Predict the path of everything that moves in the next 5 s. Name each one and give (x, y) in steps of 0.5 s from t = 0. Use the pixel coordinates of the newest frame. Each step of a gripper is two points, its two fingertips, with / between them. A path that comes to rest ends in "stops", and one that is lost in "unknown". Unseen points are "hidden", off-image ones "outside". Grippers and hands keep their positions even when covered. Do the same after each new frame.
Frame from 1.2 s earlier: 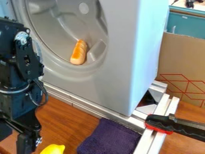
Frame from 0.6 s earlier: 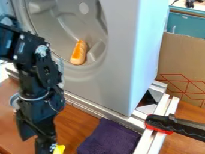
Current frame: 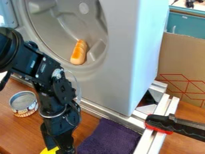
yellow toy lemon: (52, 153) (52, 153) (52, 153) (52, 153) (43, 147) (14, 121) (3, 111) (1, 114) (2, 121) (2, 127) (2, 127)
black robot gripper: (65, 153)/(51, 149) (57, 153)/(42, 145) (54, 153)/(39, 148) (54, 153)/(40, 152) (45, 153)/(32, 149) (19, 135)/(7, 122) (8, 123)/(0, 111) (7, 125)/(0, 113) (9, 132)/(0, 120) (10, 138)/(0, 125) (9, 139)/(0, 126)

